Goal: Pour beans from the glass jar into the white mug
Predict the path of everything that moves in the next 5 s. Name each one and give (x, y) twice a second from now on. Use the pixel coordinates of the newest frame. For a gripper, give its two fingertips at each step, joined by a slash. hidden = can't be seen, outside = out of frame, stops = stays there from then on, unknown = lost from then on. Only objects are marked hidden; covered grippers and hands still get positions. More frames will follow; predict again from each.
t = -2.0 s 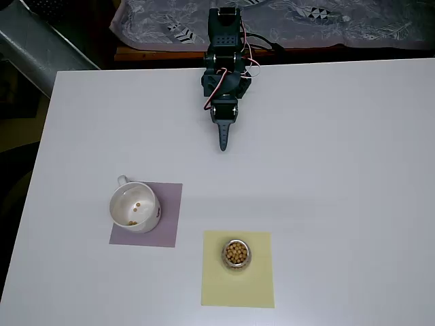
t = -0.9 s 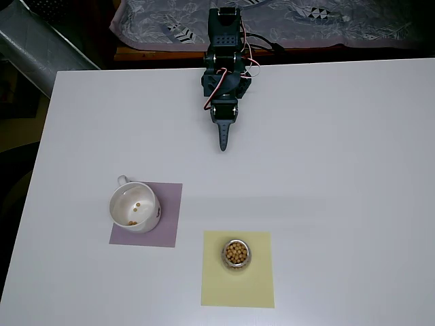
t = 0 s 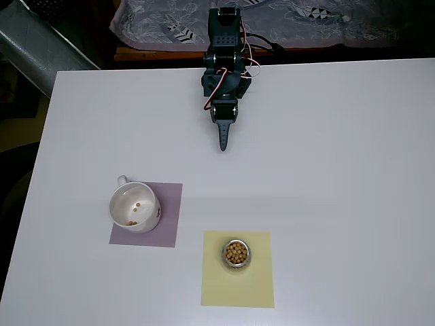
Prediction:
glass jar of beans: (237, 255) (237, 255) (237, 255) (237, 255) (237, 255) (237, 255) (232, 251) (211, 235) (182, 220) (172, 215) (168, 212)
gripper: (223, 154)/(223, 154) (214, 148)/(224, 154) (184, 168)/(242, 186) (202, 218)/(259, 224) (205, 245)/(261, 250) (222, 266)/(264, 266) (222, 269)/(250, 269) (208, 250)/(235, 251) (170, 232)/(184, 237) (164, 225)/(171, 230) (176, 228)/(177, 232)

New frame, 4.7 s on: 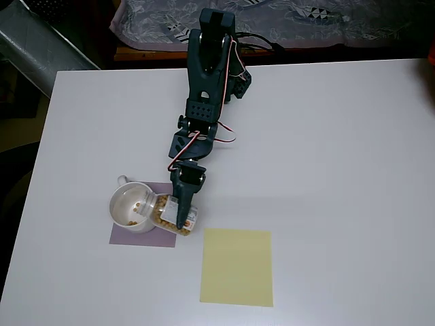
glass jar of beans: (168, 213) (167, 212) (167, 212) (167, 212) (165, 211) (164, 211) (165, 212) (163, 213) (184, 214) (213, 214) (236, 226)
gripper: (172, 227)/(176, 231) (177, 228)/(176, 232) (177, 227)/(171, 231) (177, 227)/(166, 230) (177, 225)/(163, 228) (177, 226)/(163, 229) (177, 227)/(161, 230) (174, 228)/(166, 233) (184, 228)/(193, 234) (212, 219)/(240, 221) (223, 240)/(250, 240)

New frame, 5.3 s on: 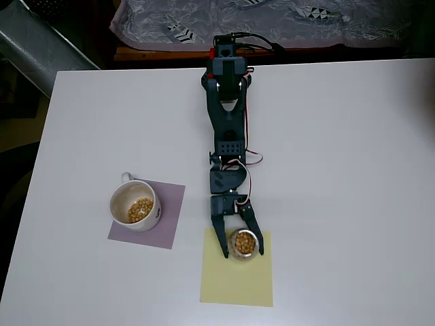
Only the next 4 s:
gripper: (230, 259)/(257, 258) (227, 267)/(268, 266) (224, 260)/(271, 260) (210, 206)/(256, 206) (211, 168)/(227, 178) (217, 160)/(220, 162) (221, 155)/(221, 155) stops

